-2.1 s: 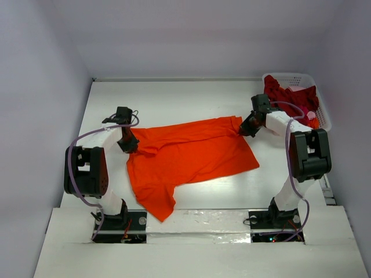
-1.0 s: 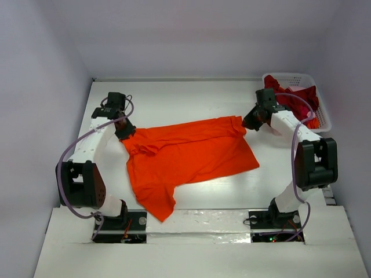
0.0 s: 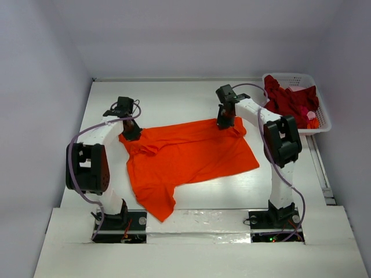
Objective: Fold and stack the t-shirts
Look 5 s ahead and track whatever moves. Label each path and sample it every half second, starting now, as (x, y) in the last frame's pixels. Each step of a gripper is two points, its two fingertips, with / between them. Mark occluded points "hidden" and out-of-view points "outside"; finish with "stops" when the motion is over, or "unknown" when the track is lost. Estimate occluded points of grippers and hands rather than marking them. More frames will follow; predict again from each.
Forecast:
orange t-shirt: (182, 158) (182, 158) (182, 158) (181, 157) (179, 154) (177, 152) stops
robot's left gripper: (138, 139)/(139, 138) (141, 148)/(142, 147) (141, 147)/(142, 147) (142, 144)/(143, 144) (141, 138)/(142, 138) (140, 134)/(141, 134) (141, 129)/(142, 129) (141, 128)/(142, 127) (136, 121)/(137, 120) (127, 123)/(132, 120) (126, 168)/(134, 163)
robot's right gripper: (222, 128)/(222, 128) (222, 128)/(222, 128) (220, 133)/(220, 133) (219, 134)/(219, 134) (220, 135)/(220, 135) (220, 136)/(220, 136) (220, 137)/(220, 137) (221, 136)/(221, 136) (222, 137)/(222, 137) (224, 131)/(233, 135) (226, 134)/(239, 137)

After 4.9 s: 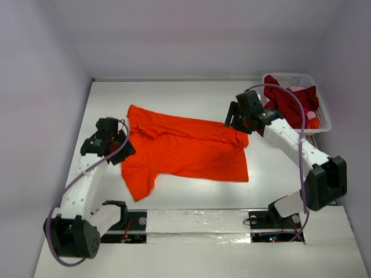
robot's left gripper: (125, 159)/(133, 153) (129, 171)/(136, 166) (134, 179)/(140, 173) (147, 131)/(148, 130) (156, 131)/(157, 130) (164, 120)/(165, 120) (167, 125)/(168, 125) (175, 125)/(176, 124) (169, 124)/(170, 124) (145, 121)/(146, 121) (152, 125)/(153, 125)
robot's right gripper: (226, 125)/(239, 129) (228, 147)/(241, 150) (225, 150)/(237, 153) (220, 134)/(220, 134) (213, 132)/(213, 132) (211, 128)/(211, 128) (221, 125)/(221, 125) (223, 123)/(223, 123) (225, 128)/(225, 128) (227, 131)/(227, 131) (227, 135)/(227, 135)

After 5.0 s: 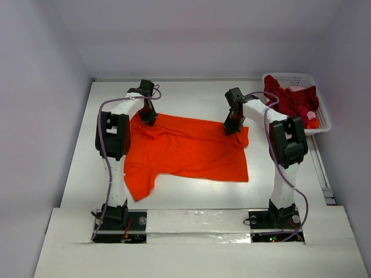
robot's right gripper: (227, 135)/(227, 135) (224, 137)/(224, 137) (222, 135)/(222, 135) (230, 128)/(230, 128) (234, 126)/(234, 126) (234, 122)/(234, 122) (236, 119)/(236, 119) (237, 120)/(237, 120) (238, 132)/(238, 132) (222, 124)/(222, 124) (223, 134)/(223, 134)

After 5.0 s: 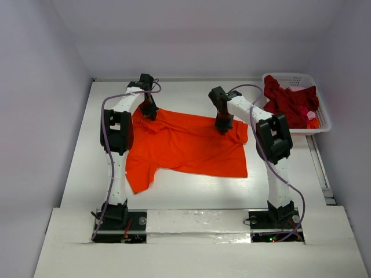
orange t-shirt: (177, 145) (177, 145) (177, 145) (178, 144) (181, 143) (183, 143) (183, 141) (184, 137) stops
robot's left gripper: (154, 120)/(155, 120) (153, 120)/(154, 120) (153, 120)/(154, 120) (155, 119)/(156, 119) (165, 117)/(166, 117) (166, 117)/(167, 117) (164, 115)/(165, 114) (162, 110)/(163, 109) (162, 108)/(163, 107) (157, 97)/(160, 96) (133, 99)/(144, 92)
robot's right gripper: (223, 134)/(223, 134) (223, 137)/(223, 137) (224, 137)/(224, 137) (225, 136)/(225, 136) (227, 136)/(227, 136) (229, 136)/(229, 136) (230, 135)/(230, 135) (230, 135)/(230, 135) (230, 134)/(230, 134) (230, 134)/(230, 134) (232, 127)/(239, 129)

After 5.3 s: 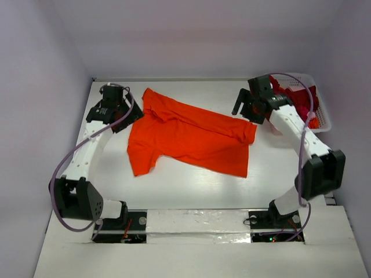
robot's left gripper: (127, 125)/(141, 116) (129, 155)/(140, 148) (131, 166)/(141, 160) (130, 176)/(139, 169) (126, 176)/(135, 170) (130, 173)/(137, 168) (128, 174)/(135, 169) (129, 174)/(136, 169) (133, 173)/(139, 168) (134, 172)/(138, 169) (134, 173)/(137, 171)
robot's right gripper: (234, 114)/(250, 120) (233, 151)/(247, 154) (231, 160)/(244, 163) stops

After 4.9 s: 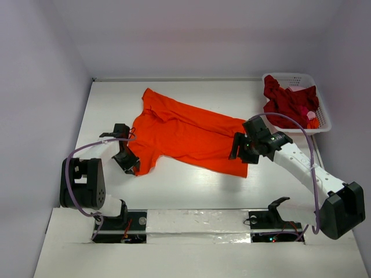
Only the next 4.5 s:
robot's left gripper: (134, 173)/(137, 171) (135, 172)/(136, 171) (135, 170)/(136, 170) (135, 170)/(136, 169) (136, 169)/(137, 168) (136, 166)/(137, 165) (136, 163)/(137, 162) (138, 163)/(139, 162) (139, 162)/(140, 162) (140, 159)/(141, 158)
robot's right gripper: (229, 158)/(242, 161) (229, 158)/(242, 161) (228, 160)/(240, 164) (229, 165)/(240, 171) (235, 172)/(246, 180) (234, 166)/(242, 176) (236, 172)/(244, 182) (241, 174)/(247, 186) (241, 169)/(243, 183) (240, 174)/(242, 187)

